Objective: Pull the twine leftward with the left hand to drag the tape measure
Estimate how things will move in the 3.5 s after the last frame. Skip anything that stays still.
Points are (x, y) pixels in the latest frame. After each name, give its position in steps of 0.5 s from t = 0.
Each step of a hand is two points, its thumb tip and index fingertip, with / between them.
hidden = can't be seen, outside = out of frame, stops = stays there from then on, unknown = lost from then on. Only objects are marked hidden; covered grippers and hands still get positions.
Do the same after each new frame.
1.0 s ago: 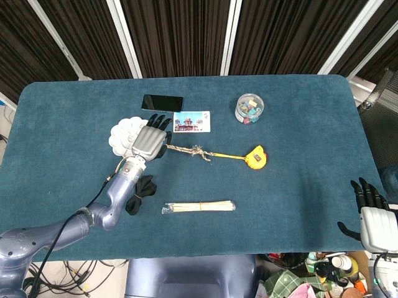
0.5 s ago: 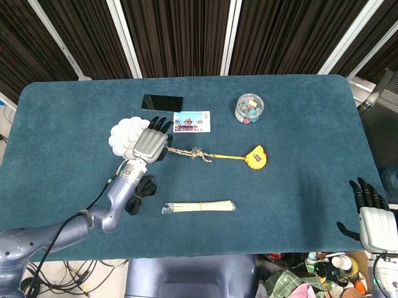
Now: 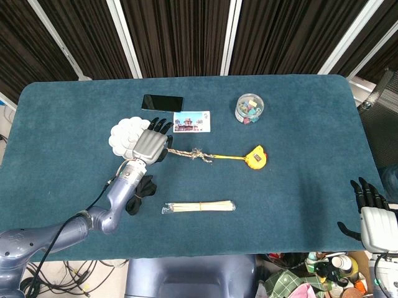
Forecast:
yellow tape measure: (256, 158) (255, 158) (225, 159) (177, 161) (141, 165) stops
knotted beige twine: (191, 154) (189, 154) (158, 157) (106, 164) (69, 163) (89, 154) (87, 149) (87, 148)
left robot hand: (167, 149)/(170, 147) (164, 151)/(167, 149) (131, 154)/(134, 151) (77, 163)/(80, 160) (39, 162)/(41, 159) (79, 153)/(82, 149) (95, 172)/(102, 139) (39, 193)/(30, 151)

